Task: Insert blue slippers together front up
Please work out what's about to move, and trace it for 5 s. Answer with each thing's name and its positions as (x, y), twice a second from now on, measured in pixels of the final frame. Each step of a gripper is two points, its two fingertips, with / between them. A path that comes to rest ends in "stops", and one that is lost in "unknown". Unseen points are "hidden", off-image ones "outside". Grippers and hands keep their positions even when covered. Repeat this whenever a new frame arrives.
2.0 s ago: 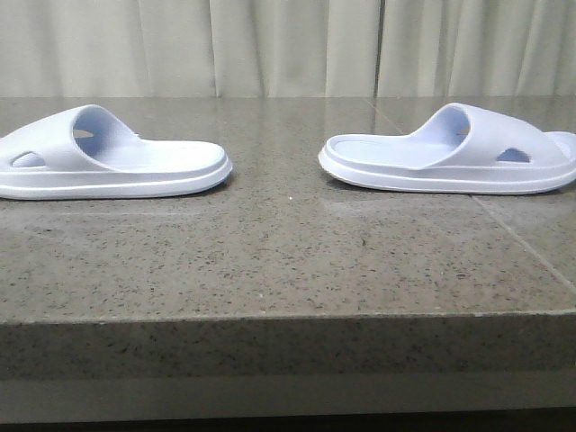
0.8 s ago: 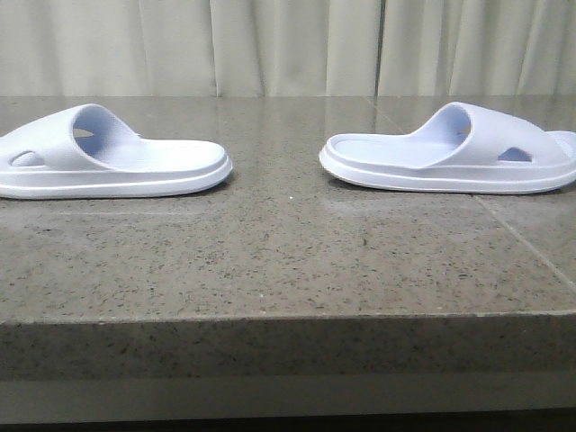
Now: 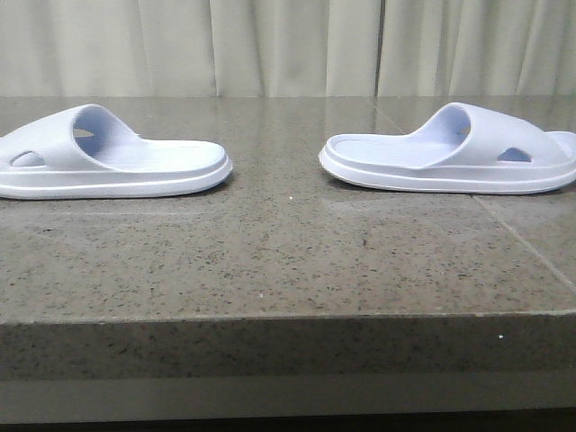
pale blue slipper: (104, 161) (104, 161) (104, 161) (104, 161) (104, 161) (104, 161) (109, 160) (117, 160) (125, 159) (130, 159) (120, 143)
left gripper: outside outside outside outside outside outside outside outside (45, 126)/(13, 166) (38, 136)/(15, 158) (24, 98)/(7, 112)

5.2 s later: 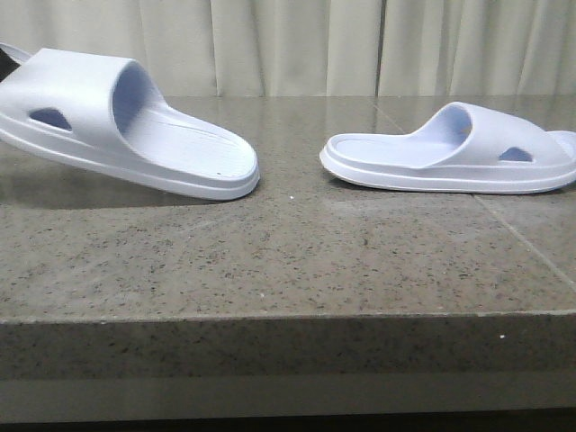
pale blue slipper: (113, 133) (112, 137) (112, 137) (112, 137) (112, 137) (112, 137) (112, 137) (126, 138) (199, 145) (244, 161) (249, 166)
pale blue slipper: (455, 157) (455, 157) (455, 157) (455, 157) (454, 155) (450, 154) (457, 111) (474, 52) (486, 79) (445, 104) (408, 118)
left gripper: (18, 72)/(2, 86) (14, 76)/(0, 90) (13, 77)/(0, 90) (13, 77)/(0, 90) (13, 77)/(0, 90) (13, 77)/(0, 90) (13, 77)/(0, 90) (30, 81)/(13, 94) (108, 104)/(79, 115) (150, 128)/(121, 139) (153, 137)/(125, 148)
right gripper: outside outside outside (569, 130)/(574, 173) (553, 129)/(573, 168) (542, 131)/(569, 162) outside outside outside (557, 48)/(569, 93) (511, 72)/(531, 122)

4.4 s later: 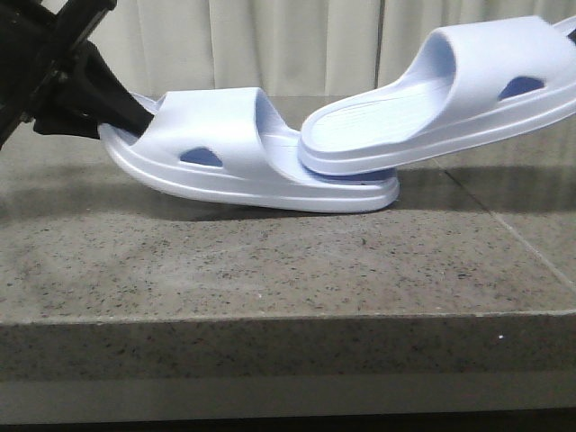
pale blue slipper: (243, 160) (248, 165) (253, 170) (257, 175) (262, 176) (267, 178) stops
pale blue slipper: (452, 102) (415, 116) (378, 129) (342, 143) (347, 142) (352, 141) stops
left gripper: (149, 127)/(121, 138) (152, 135)/(124, 146) (155, 143)/(128, 155) (157, 151)/(131, 163) (150, 140)/(111, 161) (143, 130)/(91, 158) (97, 101)/(51, 138) outside outside outside outside
right gripper: (565, 43)/(574, 88) (519, 68)/(538, 117) (473, 92)/(500, 145) (428, 116)/(463, 173) (468, 97)/(503, 150) (508, 78)/(544, 128) (550, 46)/(574, 93) outside outside outside outside

